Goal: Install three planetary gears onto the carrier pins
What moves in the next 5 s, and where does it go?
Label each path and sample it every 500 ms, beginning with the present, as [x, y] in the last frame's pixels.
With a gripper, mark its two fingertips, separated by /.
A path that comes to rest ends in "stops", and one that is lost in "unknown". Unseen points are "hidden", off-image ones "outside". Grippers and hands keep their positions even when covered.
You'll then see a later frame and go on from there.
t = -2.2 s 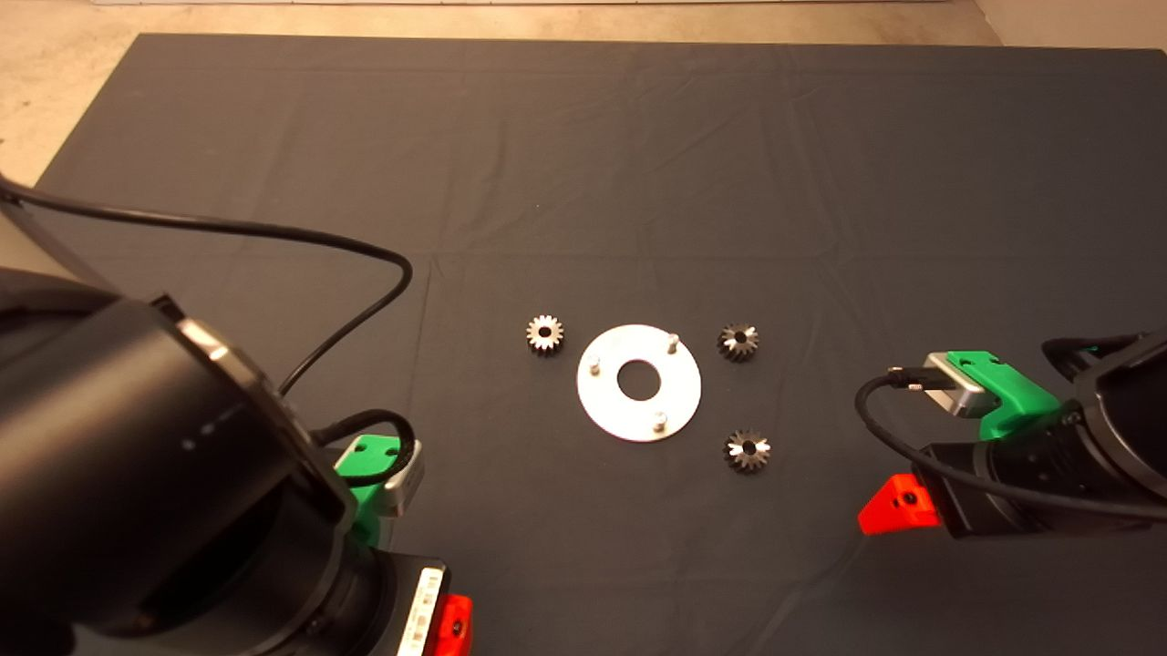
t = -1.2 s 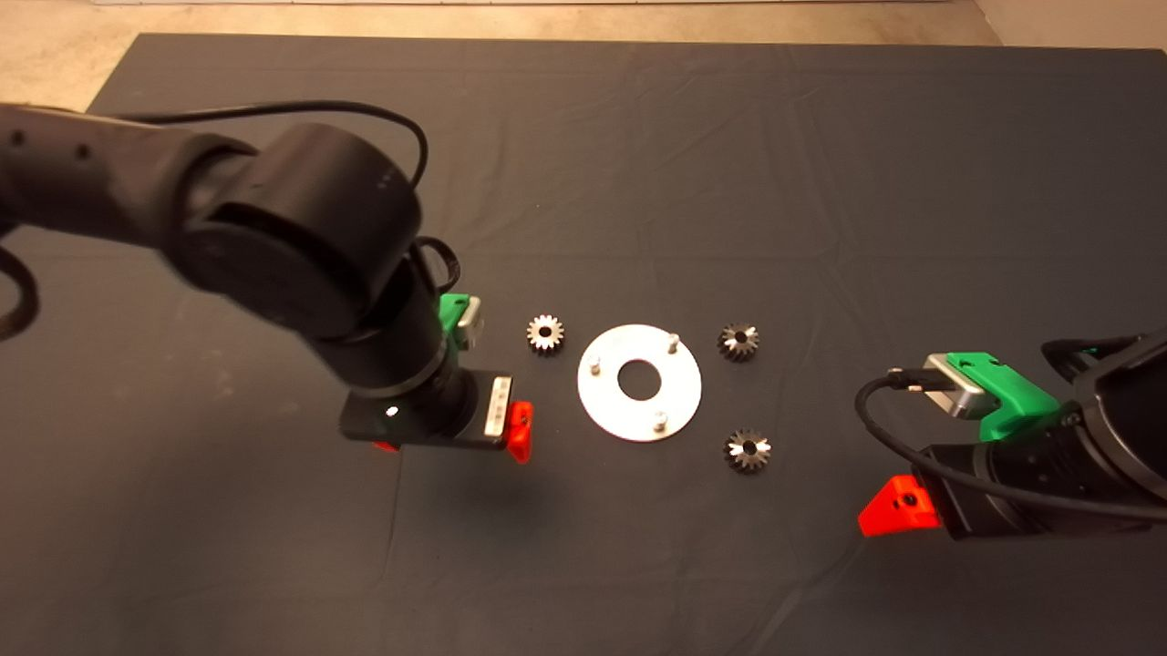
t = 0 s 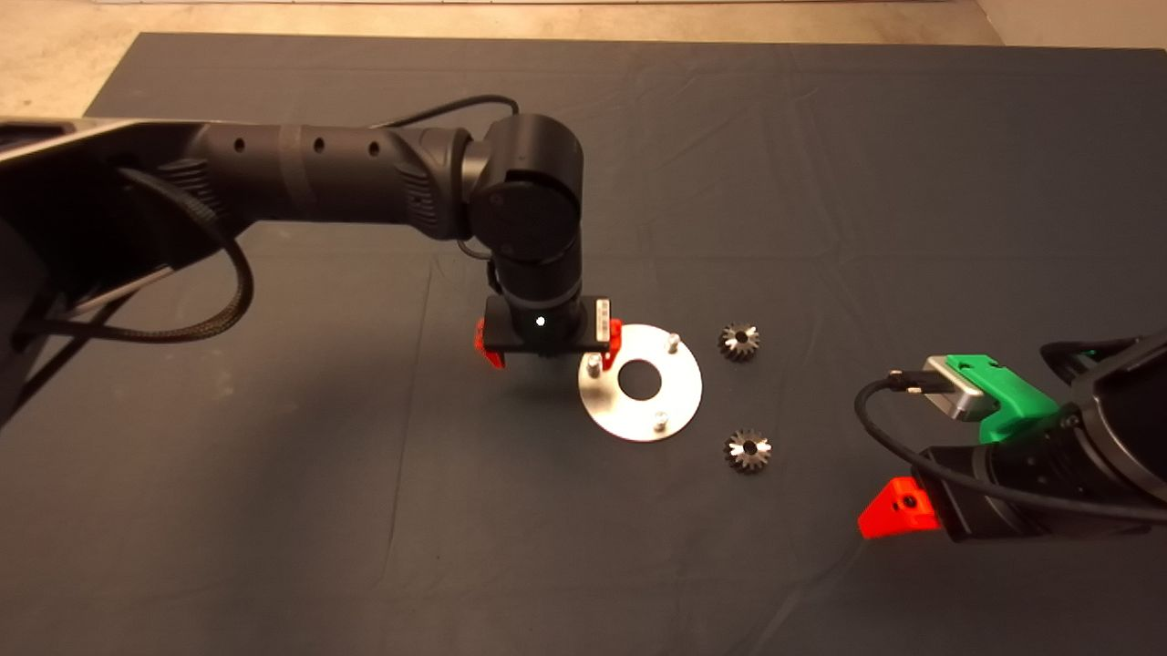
robot's left gripper: [514, 371]/[601, 368] [529, 332]/[609, 325] [524, 330]/[603, 321] [517, 324]/[594, 315] [513, 320]/[590, 311] [511, 320]/[588, 311] [504, 337]/[580, 327] [510, 337]/[579, 328] [517, 337]/[574, 329] [520, 336]/[569, 330] [522, 338]/[565, 332]

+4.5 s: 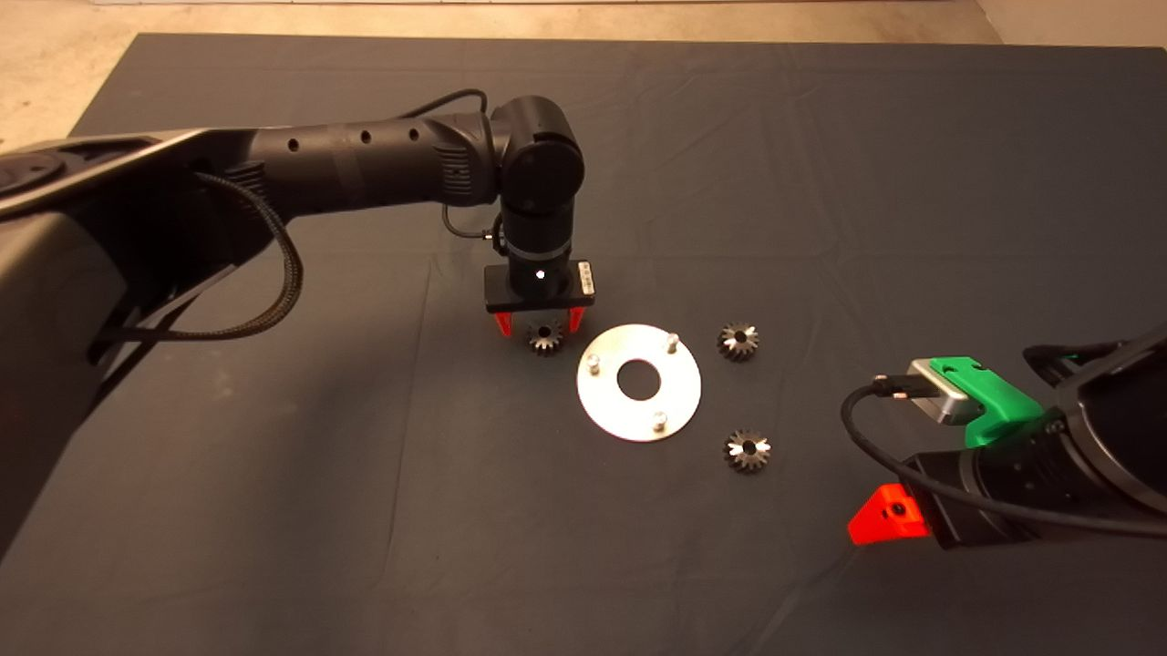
small silver gear: [545, 333] [545, 333] [545, 333] [544, 333] [540, 333] [534, 333] [533, 333] [522, 341] [509, 357] [517, 351] [531, 333]
robot's left gripper: [519, 336]/[569, 330] [523, 339]/[565, 334] [523, 343]/[565, 338] [524, 343]/[562, 337] [521, 342]/[557, 335] [523, 341]/[552, 335] [522, 340]/[549, 335] [517, 342]/[542, 338] [504, 361]/[531, 358] [509, 362]/[536, 361] [526, 339]/[554, 339]
robot's right gripper: [865, 536]/[982, 531] [862, 542]/[978, 535] [861, 543]/[977, 536] [861, 543]/[977, 536] [861, 543]/[977, 536] [861, 543]/[977, 536] [861, 543]/[977, 536] [861, 543]/[977, 536] [862, 543]/[978, 536] [941, 521]/[1061, 528] [959, 521]/[1079, 527]

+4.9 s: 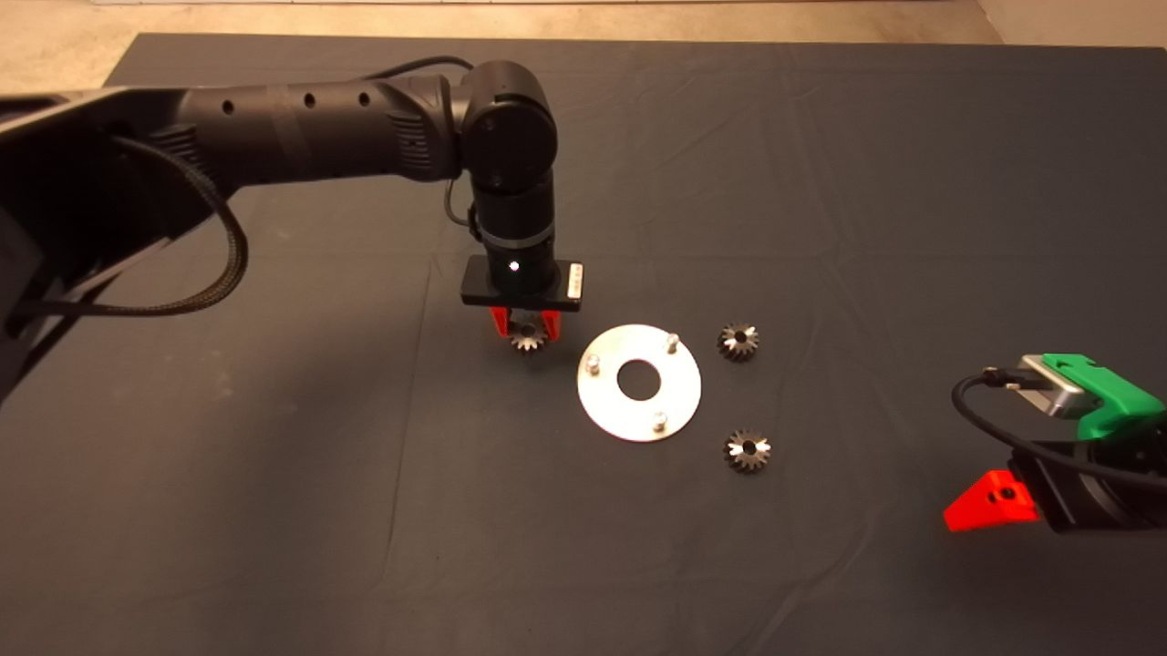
small silver gear: [527, 332] [559, 342] [583, 350] [589, 350] [585, 354] [585, 357] [585, 357] [585, 357] [587, 359] stops
robot's left gripper: [520, 338]/[549, 339] [548, 346]/[577, 348] [580, 349]/[608, 354] [581, 348]/[610, 354] [577, 354]/[604, 360] [577, 354]/[604, 359] [577, 353]/[605, 359] [577, 353]/[605, 359] [578, 354]/[605, 360] [582, 358]/[609, 364] [589, 357]/[617, 363]

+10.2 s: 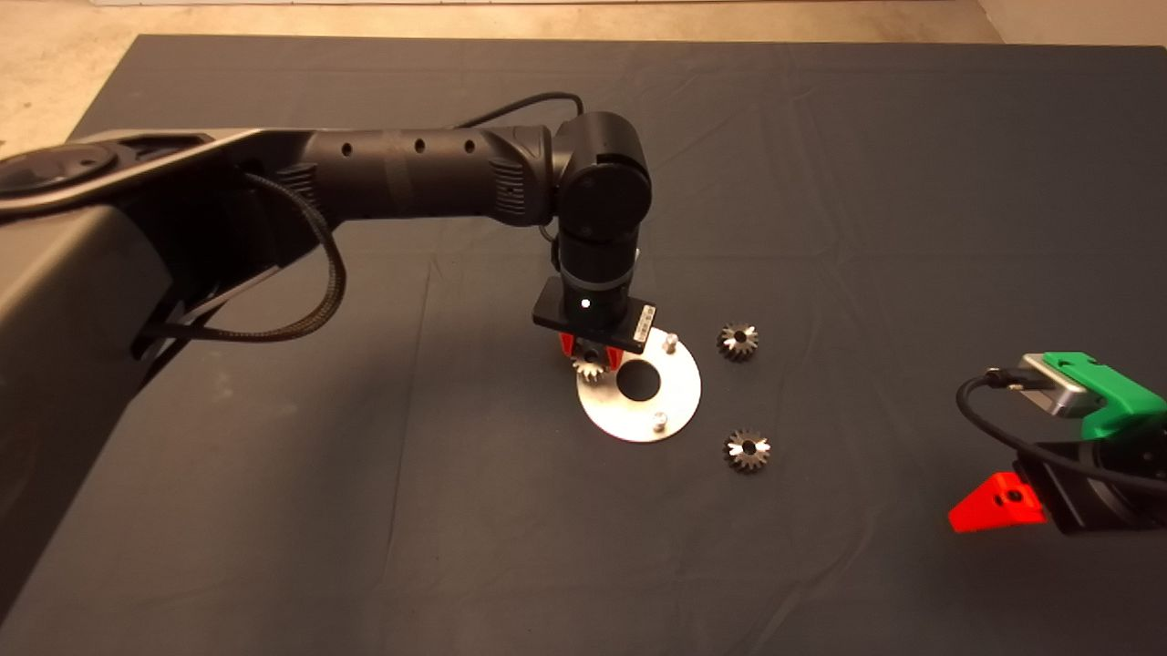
robot's left gripper: [582, 360]/[609, 366] [583, 361]/[610, 369] [580, 361]/[614, 369] [576, 359]/[618, 371] [566, 353]/[615, 366] [511, 351]/[573, 364] [403, 408]/[485, 420] [319, 499]/[414, 509] [251, 557]/[356, 561] [236, 569]/[344, 572] [231, 570]/[339, 572]
robot's right gripper: [964, 522]/[1081, 523] [965, 521]/[1082, 523] [965, 521]/[1082, 523] [965, 519]/[1082, 520] [967, 519]/[1084, 521] [956, 501]/[1064, 492] [855, 403]/[947, 389] [782, 384]/[862, 368] [745, 377]/[819, 357] [723, 363]/[791, 336] [725, 355]/[788, 321]

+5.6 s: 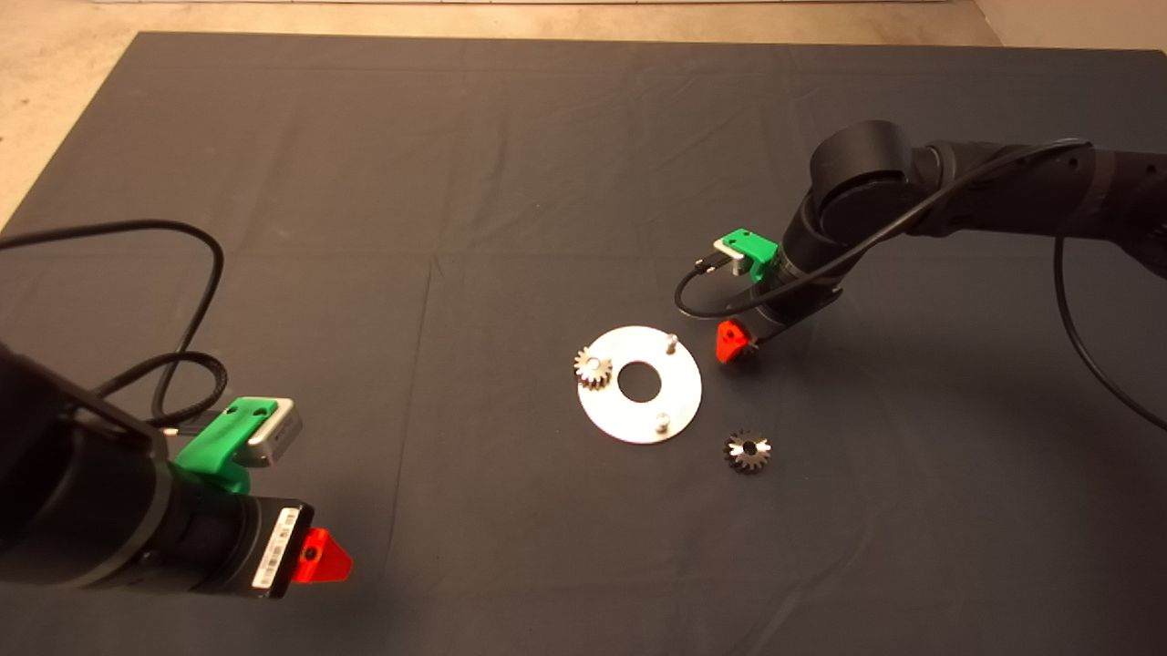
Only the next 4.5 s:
robot's right gripper: [727, 354]/[788, 320] [729, 347]/[790, 315] [726, 345]/[788, 313] [724, 341]/[781, 313] [726, 340]/[778, 314] [726, 340]/[774, 317] [729, 343]/[771, 324] [732, 345]/[767, 329] stops

